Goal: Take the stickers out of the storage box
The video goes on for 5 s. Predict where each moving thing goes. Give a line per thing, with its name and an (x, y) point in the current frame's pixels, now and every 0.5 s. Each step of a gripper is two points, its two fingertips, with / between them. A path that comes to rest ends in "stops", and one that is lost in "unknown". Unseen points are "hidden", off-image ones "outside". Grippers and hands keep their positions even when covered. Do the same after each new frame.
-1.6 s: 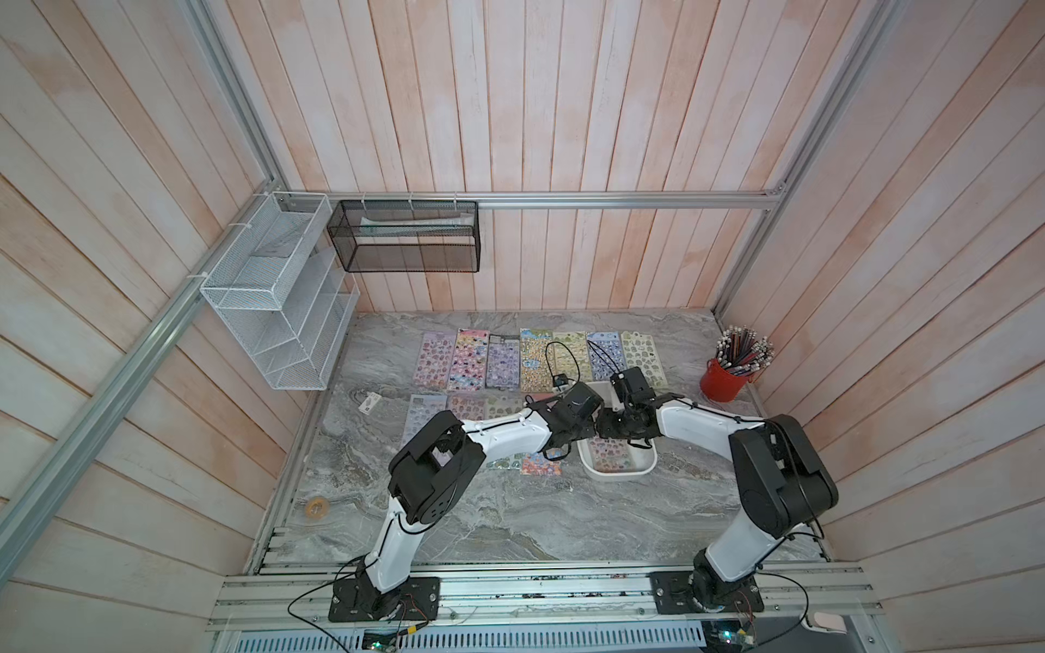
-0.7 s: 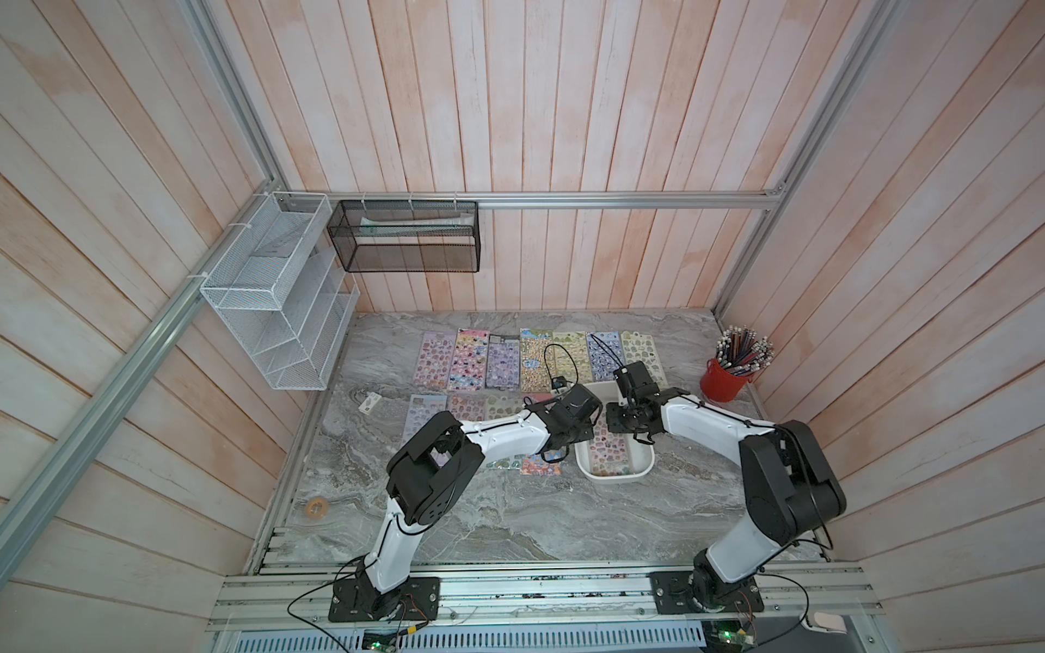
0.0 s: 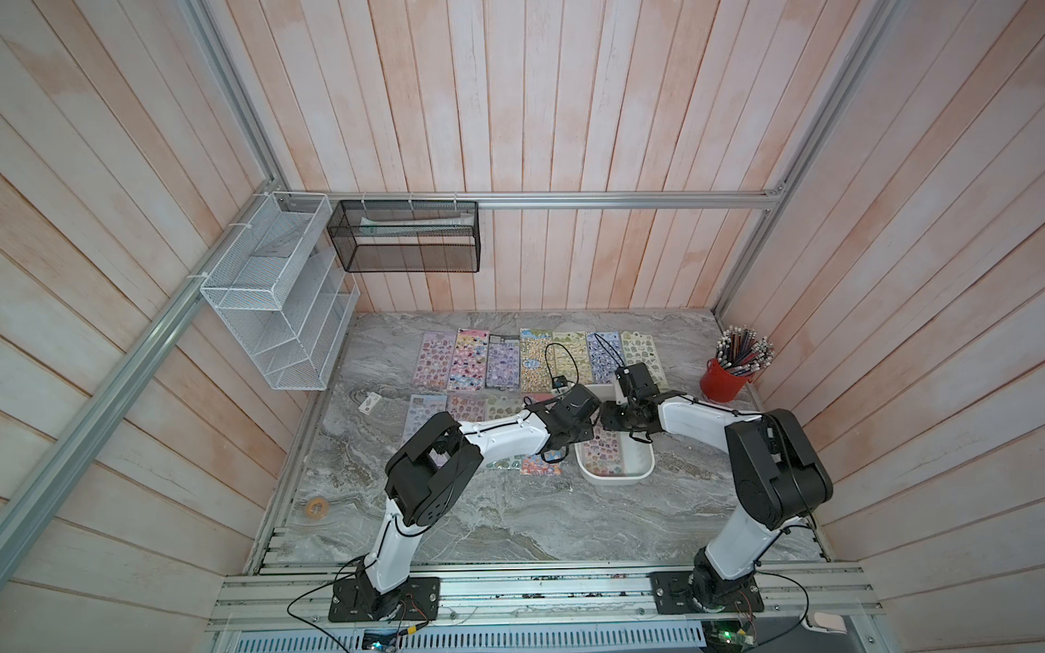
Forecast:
white storage box: (614, 433) (615, 435) (615, 437) (589, 426) (544, 407) (499, 388) (479, 385) (476, 391) stops
robot's left gripper: (577, 427)/(579, 427) (579, 429)/(581, 428) (579, 430)/(582, 429) (571, 423)/(574, 423) (545, 392)/(548, 392) (464, 380)/(467, 379) (431, 391)/(433, 390) (429, 397)/(432, 396) (434, 396)/(436, 396) stops
robot's right gripper: (602, 420)/(618, 421) (601, 424)/(608, 426) (605, 425)/(605, 425) (623, 395)/(623, 396) (660, 354)/(660, 354) (647, 374)/(647, 375) (613, 412)/(613, 412) (603, 421)/(603, 421) stops

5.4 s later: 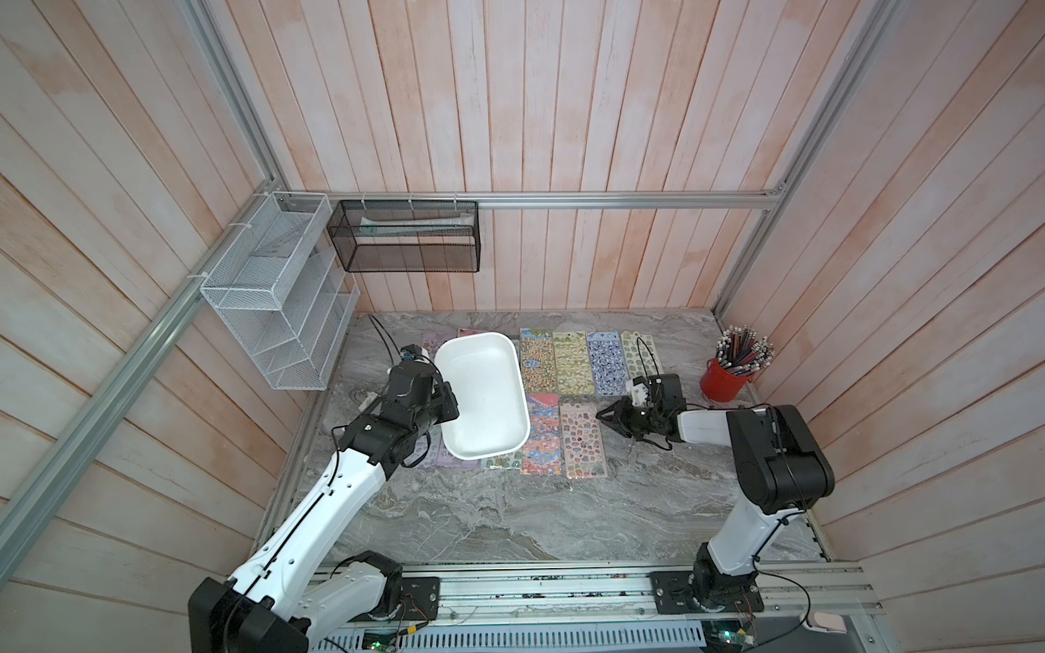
white storage box: (482, 395) (534, 406) (624, 408) (648, 428) (658, 436) stops
robot's left gripper: (446, 394)/(448, 393) (500, 402)/(502, 402) (591, 400)/(593, 400) (622, 418)/(625, 418) (619, 422)/(633, 421) (601, 381)/(631, 383) (420, 359)/(465, 351) (372, 404)/(415, 396) (384, 395)/(423, 391) stops
robot's right gripper: (597, 416)/(602, 421) (638, 358)/(650, 368) (681, 337)/(697, 345) (677, 350)/(693, 359) (675, 351)/(694, 361) (670, 358)/(699, 370) (672, 383)/(708, 394) (667, 390)/(705, 399) (673, 396)/(713, 402) (672, 402)/(712, 407) (668, 390)/(708, 394)

